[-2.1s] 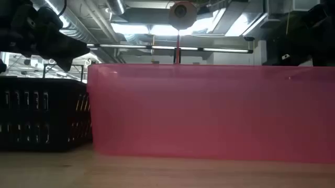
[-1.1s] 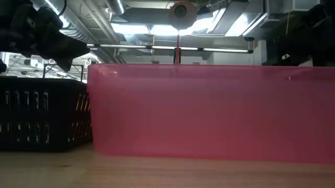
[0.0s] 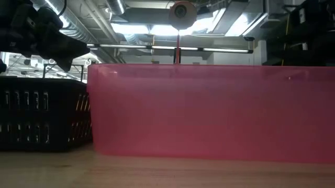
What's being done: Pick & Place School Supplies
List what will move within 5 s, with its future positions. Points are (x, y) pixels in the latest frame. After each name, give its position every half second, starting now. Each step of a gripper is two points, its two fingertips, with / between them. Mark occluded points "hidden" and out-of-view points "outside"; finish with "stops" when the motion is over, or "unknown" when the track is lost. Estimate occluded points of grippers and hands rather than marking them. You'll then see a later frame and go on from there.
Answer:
robot's left gripper: (90, 52)/(87, 48) (92, 51)/(89, 49) (87, 25)/(83, 23) outside (80, 13)/(78, 7) outside outside (116, 23)/(120, 20) (105, 74)/(119, 72) (114, 102)/(131, 101) (114, 109)/(130, 110)
robot's right gripper: (267, 40)/(268, 50) outside/(274, 0) outside outside outside outside outside outside outside outside outside

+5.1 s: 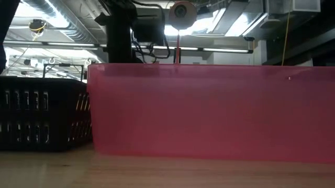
robot's left gripper: (119, 107)/(134, 107) (160, 56)/(172, 48) (133, 64)/(144, 59) (139, 63)/(150, 56) (136, 50)/(146, 43) (136, 48)/(146, 41) (136, 47)/(146, 39) (136, 47)/(146, 39) (137, 46)/(146, 38) (136, 44)/(146, 36) (135, 39)/(144, 31)
robot's right gripper: outside outside (245, 27)/(250, 34) (222, 50)/(225, 57) (216, 75)/(220, 82) (197, 86)/(201, 92) (194, 100)/(198, 105) (199, 103)/(203, 108) (195, 99)/(199, 104) (189, 108)/(193, 112) (191, 109)/(195, 113)

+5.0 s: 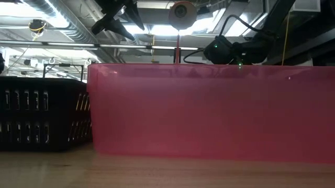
robot's right gripper: (191, 109)/(195, 113) (202, 109)/(207, 113) (198, 103)/(202, 107) (194, 107)/(198, 111) (195, 107)/(200, 111) (196, 108)/(201, 112) (187, 101)/(192, 106) (194, 109)/(199, 113) (202, 116)/(207, 119) (200, 115)/(205, 118) (199, 108)/(203, 113)

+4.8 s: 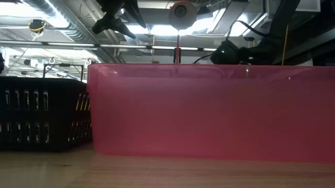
yellow crayon box: hidden hidden hidden hidden hidden hidden hidden hidden (198, 81) (214, 58) (239, 43)
robot's left gripper: (136, 38)/(145, 29) (136, 38)/(145, 29) (136, 38)/(145, 29) (136, 38)/(145, 28) (136, 38)/(145, 28) (137, 37)/(146, 27) (137, 37)/(146, 27) (139, 35)/(148, 25) (143, 31)/(152, 20) (151, 18)/(158, 5) (155, 6)/outside
robot's right gripper: (200, 113)/(204, 117) (197, 107)/(201, 112) (197, 108)/(201, 113) (194, 108)/(198, 113) (193, 108)/(197, 112) (191, 111)/(195, 116) (190, 112)/(193, 114) (187, 109)/(187, 109) (184, 77)/(184, 77) (216, 24)/(216, 25) (244, 1)/(244, 1)

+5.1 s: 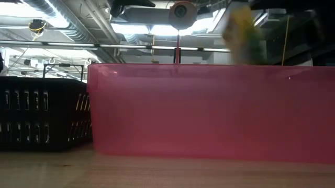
yellow crayon box: (243, 41) (253, 53) (265, 69) (272, 80) (281, 90) (288, 91) (293, 93) stops
robot's left gripper: (155, 5)/outside (156, 5)/outside (156, 4)/outside (156, 3)/outside outside outside outside (157, 2)/outside (157, 2)/outside outside (157, 2)/outside
robot's right gripper: (252, 1)/(252, 2) (267, 16)/(267, 16) (277, 32)/(277, 32) (286, 46)/(286, 46) (293, 45)/(298, 55) (308, 38)/(313, 47) (299, 49)/(303, 55) (325, 57)/(329, 60) outside outside (324, 125)/(329, 126)

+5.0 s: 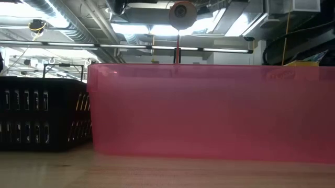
robot's left gripper: (157, 2)/outside (156, 4)/outside (156, 4)/outside (156, 4)/outside (153, 9)/outside (148, 16)/(155, 3) (149, 15)/(156, 1) (150, 14)/(156, 0) (155, 43)/(163, 31) (175, 70)/(183, 59) (176, 70)/(184, 59)
robot's right gripper: (324, 125)/(329, 126) (293, 112)/(297, 113) (270, 92)/(273, 94) (248, 80)/(251, 82) (252, 85)/(254, 86) (298, 112)/(302, 113) (276, 116)/(279, 117) (257, 107)/(260, 108) (240, 95)/(243, 97) (233, 88)/(235, 90) (250, 101)/(253, 102)

